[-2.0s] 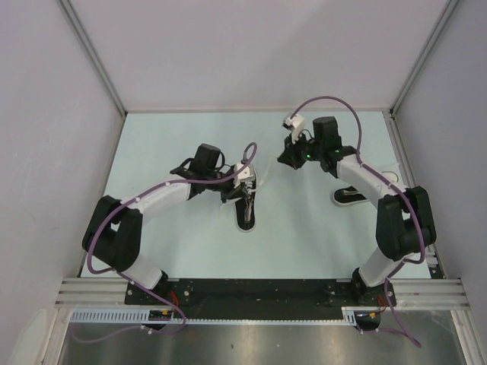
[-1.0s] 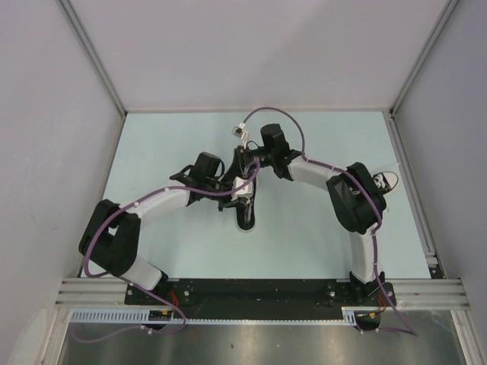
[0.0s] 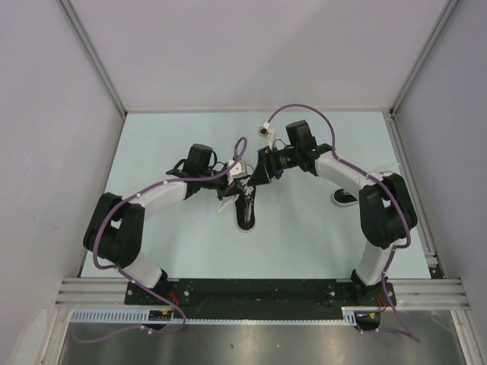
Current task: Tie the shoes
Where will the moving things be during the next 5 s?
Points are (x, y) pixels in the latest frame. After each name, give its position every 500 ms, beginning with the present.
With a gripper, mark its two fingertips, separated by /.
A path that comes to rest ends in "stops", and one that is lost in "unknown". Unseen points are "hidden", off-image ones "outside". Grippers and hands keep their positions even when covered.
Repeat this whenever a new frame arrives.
robot's left gripper: (246, 192)/(246, 192) (246, 190)/(246, 190) (246, 190)/(246, 190) (223, 180)/(226, 187) (221, 196)/(224, 203) (228, 204)/(229, 208) (227, 207)/(227, 207) (227, 200)/(227, 200) (219, 194)/(221, 201) (222, 196)/(224, 202) (222, 198)/(222, 198)
robot's right gripper: (248, 184)/(253, 180) (246, 188)/(252, 186) (246, 186)/(246, 186) (247, 188)/(247, 188) stops

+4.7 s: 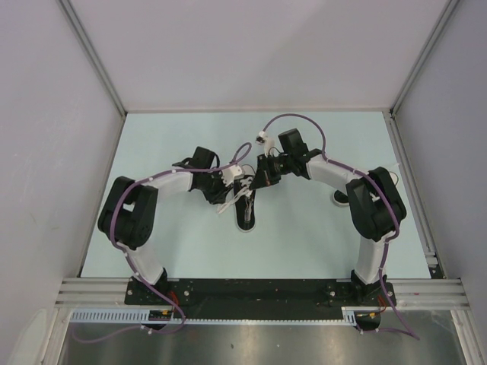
robot's left gripper: (222, 197)/(224, 202) (223, 192)/(223, 192) (242, 195)/(242, 195) (278, 222)/(278, 222) (287, 216)/(287, 216) (268, 202)/(269, 213) (224, 193)/(230, 201) (237, 189)/(240, 196) (243, 187)/(244, 193) (246, 190)/(246, 193) (247, 191)/(247, 191)
robot's right gripper: (250, 188)/(250, 188) (250, 188)/(250, 188) (250, 183)/(250, 183) (247, 181)/(247, 181) (248, 181)/(248, 181) (247, 185)/(247, 185) (241, 192)/(241, 192) (244, 189)/(244, 189) (246, 187)/(246, 187) stops

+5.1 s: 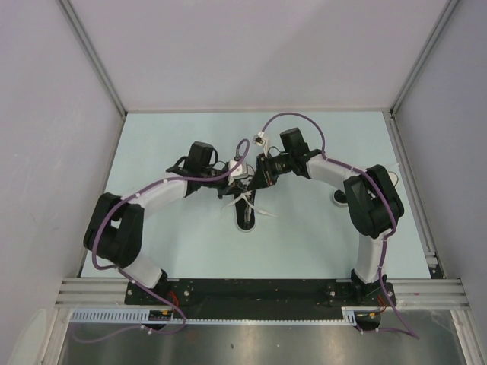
robot's left gripper: (247, 191)/(247, 191) (247, 185)/(247, 185) (236, 192)/(236, 192) (232, 200)/(232, 200) (231, 202)/(231, 202) (230, 202)/(230, 202) (230, 203)/(230, 203) (230, 203)/(230, 203) (227, 194)/(229, 200) (241, 181)/(243, 185) (245, 186)/(247, 190)
robot's right gripper: (247, 189)/(248, 188) (256, 189)/(259, 186) (257, 208)/(260, 205) (255, 207)/(258, 203) (252, 209)/(255, 205) (253, 208)/(253, 208) (257, 198)/(257, 198) (258, 191)/(258, 191) (255, 201)/(255, 201) stops

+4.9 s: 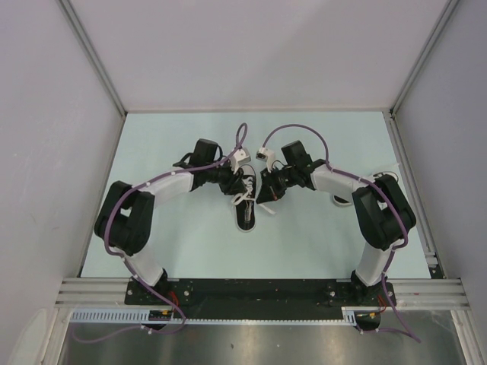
robot's left gripper: (245, 186)/(247, 191) (247, 181)/(249, 185) (246, 185)/(248, 188) (248, 184)/(248, 184) (249, 182)/(249, 182) (249, 185)/(249, 185) (249, 185)/(249, 185) (248, 186)/(248, 186) (234, 177)/(235, 179) (242, 188)/(243, 189) (244, 187)/(245, 187)
robot's right gripper: (256, 202)/(256, 202) (257, 202)/(257, 202) (257, 202)/(257, 202) (257, 201)/(257, 201) (256, 198)/(256, 198) (252, 189)/(252, 189) (249, 188)/(249, 188) stops

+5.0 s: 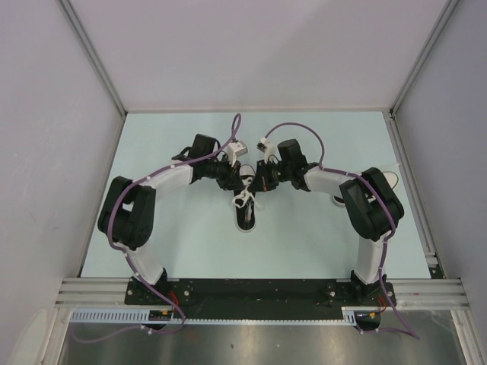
robot's right gripper: (248, 191)/(248, 191) (248, 192)/(248, 192) (248, 192)/(248, 192) (248, 192)/(248, 192) (249, 192)/(249, 192) (250, 188)/(253, 186) (252, 185)/(254, 183) (244, 199)/(251, 194) (250, 196)/(256, 193) (247, 195)/(252, 193) (250, 196)/(250, 196)

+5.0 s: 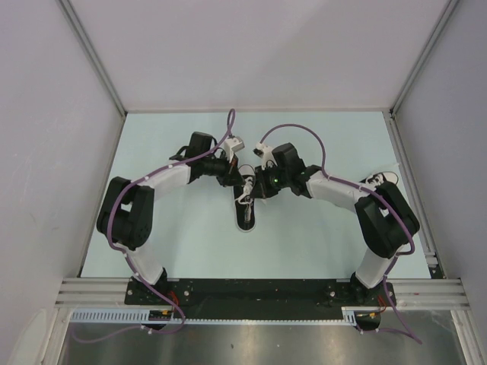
robot's left gripper: (245, 182)/(245, 182) (242, 184)/(242, 184) (235, 184)/(235, 184) (235, 184)/(235, 184) (229, 183)/(229, 183) (228, 184)/(228, 184) stops
robot's right gripper: (251, 196)/(251, 196) (258, 198)/(258, 198) (258, 200)/(258, 200) (258, 199)/(258, 199) (259, 200)/(259, 200) (262, 200)/(262, 200) (263, 201)/(263, 201) (264, 199)/(264, 199) (266, 197)/(266, 197) (261, 194)/(264, 191) (252, 194)/(255, 191)

